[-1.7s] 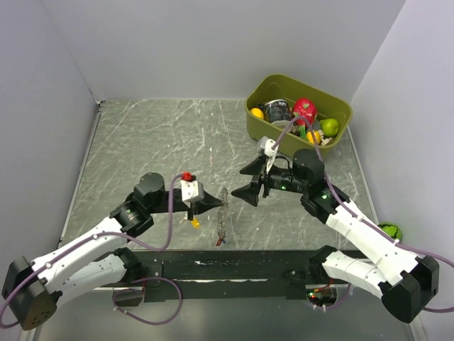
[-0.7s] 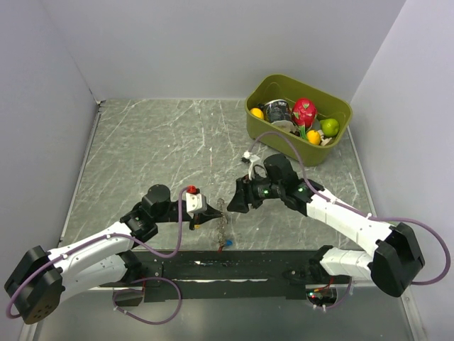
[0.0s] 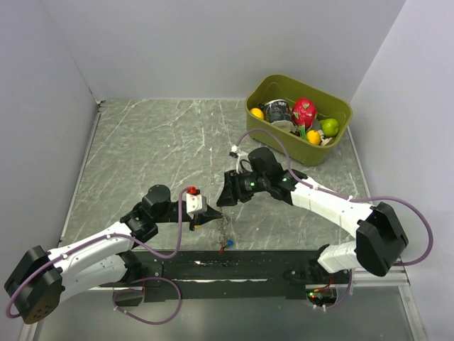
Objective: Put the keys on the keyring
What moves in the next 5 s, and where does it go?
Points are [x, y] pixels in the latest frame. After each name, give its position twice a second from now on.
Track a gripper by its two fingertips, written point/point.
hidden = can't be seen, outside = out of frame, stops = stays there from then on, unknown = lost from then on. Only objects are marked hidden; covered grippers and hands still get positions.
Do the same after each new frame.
key with blue tag: [229, 242] [229, 238] [228, 233] [231, 233] [232, 232] [232, 232] [232, 232] [233, 232] stops
robot's right gripper: [217, 204]/[225, 201] [217, 205]/[217, 205] [219, 203]/[219, 203] [227, 202]/[227, 202] [227, 202]/[227, 202] [223, 202]/[230, 198] [222, 206]/[228, 205] [222, 206]/[222, 206] [225, 206]/[225, 206] stops

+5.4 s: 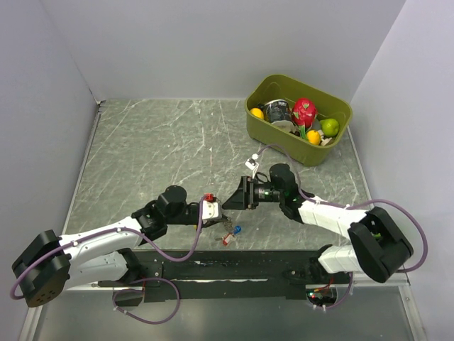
large metal keyring disc: [220, 214] [220, 214] [220, 214] [222, 214] [226, 213] [228, 211] [227, 210] [227, 210] [226, 210] [231, 209] [235, 207]
key with red tag: [227, 239] [227, 239] [227, 238] [228, 237] [223, 235] [218, 234] [219, 236] [220, 237] [220, 238] [221, 236] [222, 233]
robot's left gripper: [227, 219]/[227, 219] [228, 219]/[228, 219] [228, 219]/[228, 219] [228, 218]/[228, 218] [244, 210]/[244, 210] [232, 219]/[232, 219] [233, 213]/[233, 213] [233, 213]/[233, 213] [232, 213]/[232, 213] [232, 212]/[232, 212] [229, 203]/[231, 221]
robot's right gripper: [222, 206]/[228, 205] [221, 205]/[224, 205] [222, 204]/[222, 204] [230, 196]/[230, 196] [245, 196]/[249, 196] [245, 202]/[253, 202] [242, 203]/[247, 204] [237, 205]/[240, 207] [235, 205]/[235, 205] [238, 204]/[238, 204] [238, 199]/[238, 199]

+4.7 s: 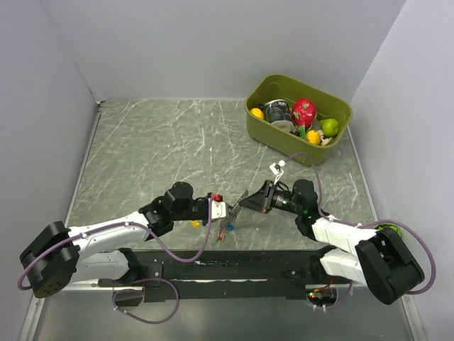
large metal keyring disc: [235, 208] [235, 207] [236, 203] [233, 209] [233, 205] [233, 207] [230, 209] [227, 212] [214, 197] [182, 173] [158, 157]
key with blue tag: [230, 227] [231, 228] [231, 227] [235, 232] [233, 225] [234, 229] [229, 231] [224, 233] [217, 226] [195, 198] [174, 174]
key with red tag: [221, 234] [222, 232] [228, 230] [235, 240] [237, 232] [234, 236] [227, 238] [220, 239] [219, 227] [198, 196] [177, 172]
key with black tag: [233, 215] [231, 215] [236, 214] [238, 221] [240, 218] [238, 221] [232, 222] [226, 222] [219, 205] hidden hidden
robot's left gripper: [232, 208]/[233, 213] [228, 196]/[232, 215] [229, 189]/[231, 201] [233, 193]/[234, 200] [233, 198]/[233, 202] [233, 200]/[233, 202] [233, 202]/[233, 202] [226, 203]/[226, 203] [213, 188]/[213, 188] [182, 155]/[182, 155] [150, 142]/[150, 142]
robot's right gripper: [239, 202]/[239, 202] [238, 198]/[238, 198] [237, 194]/[237, 194] [235, 202]/[235, 202] [236, 201]/[236, 201] [234, 203]/[234, 203] [233, 203]/[237, 194] [236, 195]/[246, 176] [235, 196]/[246, 178] [226, 203]/[238, 188] [190, 216]/[202, 201]

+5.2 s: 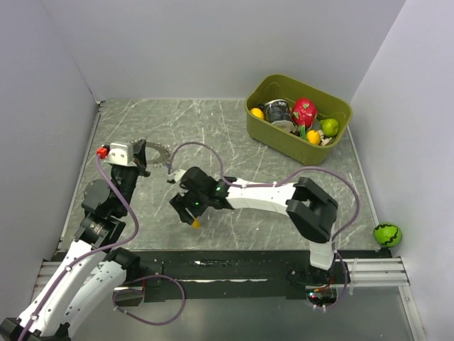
large metal keyring disc: [152, 154] [144, 156] [148, 157] [151, 157] [169, 166] [189, 178] [215, 201] [214, 196] [214, 192] [219, 193] [219, 195]
key with yellow tag: [192, 221] [192, 221] [192, 221] [189, 222] [212, 207] [235, 191] [252, 188] [246, 190] [235, 190] [227, 193] [225, 194]
key with blue tag: [169, 167] [160, 170] [161, 170] [167, 166] [185, 182] [201, 194] hidden hidden hidden hidden hidden
key with red tag: [170, 166] [163, 165] [164, 163] [169, 161] [188, 178] [207, 198] [218, 229] [206, 220] [209, 217] [229, 215] [230, 214]
key with black tag: hidden hidden hidden hidden hidden [201, 183] [221, 213] [214, 213] [216, 205] [227, 203] [229, 203]
robot's left gripper: [143, 139]/[143, 139] [136, 139]/[136, 139] [140, 140]/[140, 140] [142, 141]/[142, 141] [155, 144]/[155, 144] [191, 167]/[191, 167] [214, 191]/[214, 191] [214, 191]/[214, 191] [215, 184]/[215, 184] [218, 185]/[218, 185] [220, 189]/[220, 189]
robot's right gripper: [183, 220]/[193, 207] [186, 223]/[194, 214] [187, 220]/[191, 215] [192, 216]/[192, 216] [212, 205]/[212, 205] [237, 183]/[237, 183] [250, 181]/[250, 181] [245, 186]/[245, 186] [232, 186]/[232, 186] [225, 187]/[225, 187] [223, 188]/[223, 188]

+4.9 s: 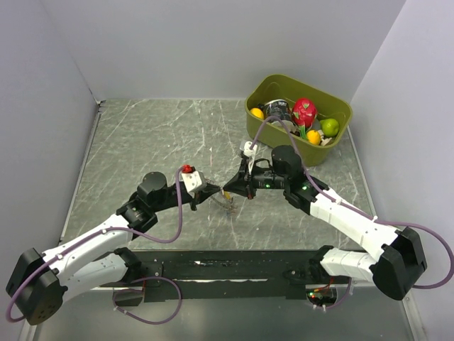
large metal keyring disc: [219, 195] [219, 195] [217, 197] [217, 197] [217, 199] [218, 201] [221, 202] [222, 203] [224, 203] stops
key with yellow tag: [226, 194] [222, 195] [223, 194] [224, 194] [225, 198] [225, 201] [226, 202] [227, 203] stops
key with red tag: [232, 212] [223, 219] [214, 225] [224, 222] [231, 222] [227, 229] [221, 232] [218, 233] [222, 232] [227, 233] [222, 233]
key with black tag: [231, 202] [223, 206] [219, 207] [225, 206] [229, 209] [227, 212] [223, 216] [221, 218] [226, 218] stops
robot's left gripper: [220, 189]/[220, 189] [219, 188]/[219, 188] [218, 186]/[218, 186] [218, 187]/[218, 187] [218, 187]/[218, 187] [220, 194]/[220, 194] [220, 195]/[220, 195] [220, 195]/[220, 195] [221, 188]/[221, 192] [221, 182]/[222, 197] [224, 192]/[224, 200]
robot's right gripper: [223, 188]/[223, 188] [223, 187]/[223, 187] [223, 186]/[223, 186] [223, 188]/[223, 188] [225, 195]/[232, 172] [224, 200]/[226, 181] [223, 199]/[223, 188] [221, 196]/[221, 196] [222, 192]/[222, 192] [226, 196]/[226, 196] [227, 196]/[227, 196]

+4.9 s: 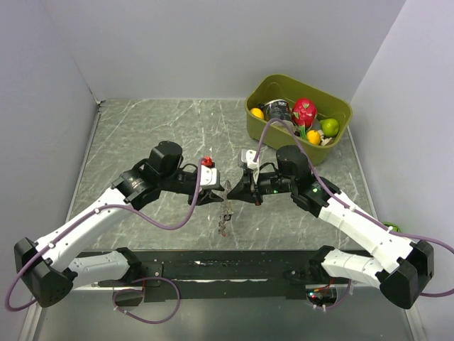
robot's left gripper: [224, 191]/[223, 200] [225, 197]/[225, 197] [225, 195]/[225, 195] [221, 189]/[221, 189] [221, 188]/[221, 188] [222, 190]/[222, 190] [222, 191]/[222, 191] stops
robot's right gripper: [227, 196]/[227, 196] [227, 197]/[227, 197] [229, 197]/[232, 177] [233, 194]/[236, 176] [232, 196]/[233, 185] [229, 193]/[229, 188] [229, 191]/[229, 191] [229, 191]/[229, 191] [226, 193]/[226, 193] [231, 194]/[232, 182] [231, 198]/[232, 182]

